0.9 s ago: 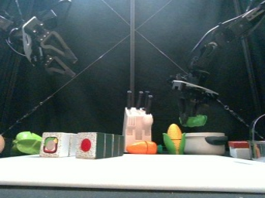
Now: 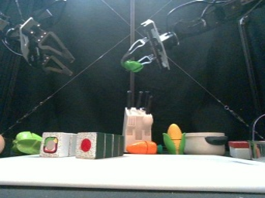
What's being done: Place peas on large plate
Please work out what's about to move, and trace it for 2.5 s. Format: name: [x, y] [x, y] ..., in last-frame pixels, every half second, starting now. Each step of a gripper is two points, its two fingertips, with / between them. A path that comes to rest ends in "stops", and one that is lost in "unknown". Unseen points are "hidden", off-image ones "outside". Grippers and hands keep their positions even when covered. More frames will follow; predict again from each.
green toy pea pod: [132, 65] [108, 87] [94, 109] [93, 121] hidden hidden
left gripper: [73, 60]/[72, 74] [67, 62]/[65, 76] [63, 64]/[61, 78] stops
right gripper: [123, 62]/[135, 66] [99, 85]/[111, 87] [85, 108]/[96, 108] [83, 124]/[94, 123] [82, 130]/[93, 129] [81, 136]/[92, 136]

